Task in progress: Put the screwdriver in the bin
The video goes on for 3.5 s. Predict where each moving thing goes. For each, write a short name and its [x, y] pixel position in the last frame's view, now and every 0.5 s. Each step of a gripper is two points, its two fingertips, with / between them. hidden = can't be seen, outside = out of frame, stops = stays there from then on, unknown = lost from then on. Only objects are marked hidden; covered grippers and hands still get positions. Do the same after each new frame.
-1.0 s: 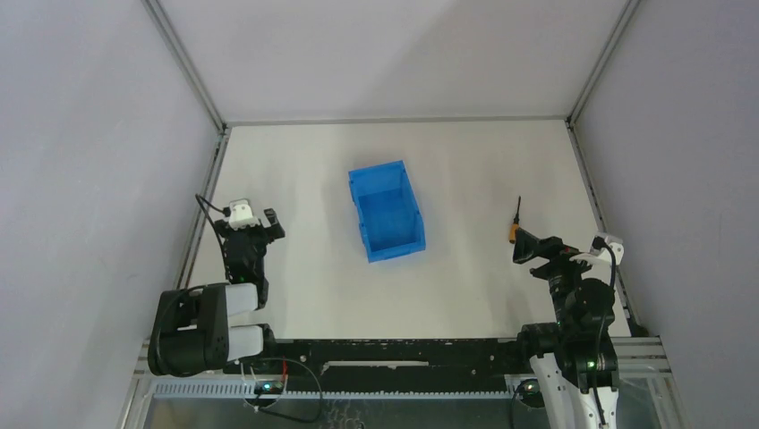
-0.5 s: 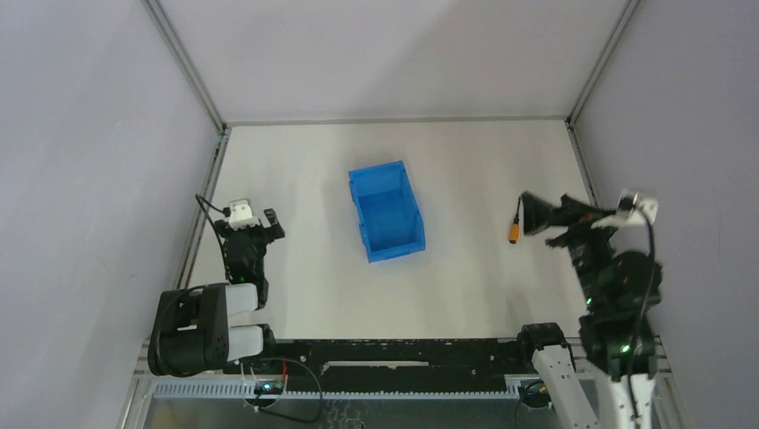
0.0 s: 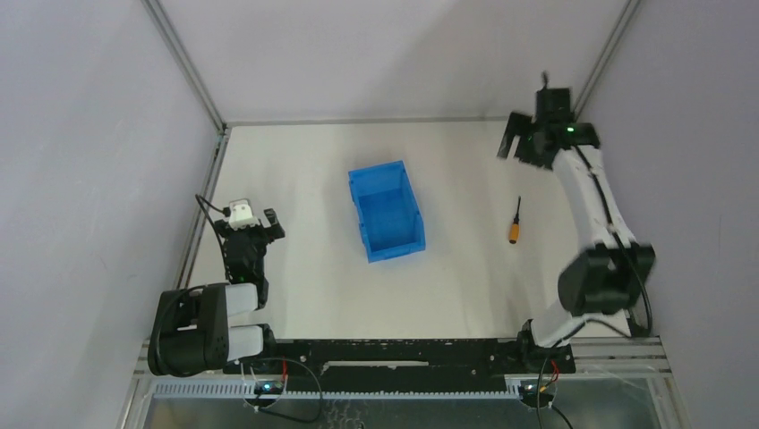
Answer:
orange-handled screwdriver: [516, 222] [516, 222] [524, 198] [443, 168] [377, 193] [385, 224] stops
right gripper: [500, 156]/[521, 160] [503, 223]/[523, 227] [519, 200]/[528, 201] [440, 168]/[448, 168] [373, 195]/[382, 194] [381, 227]/[391, 225] [385, 219]/[405, 216] [415, 207]/[436, 207]

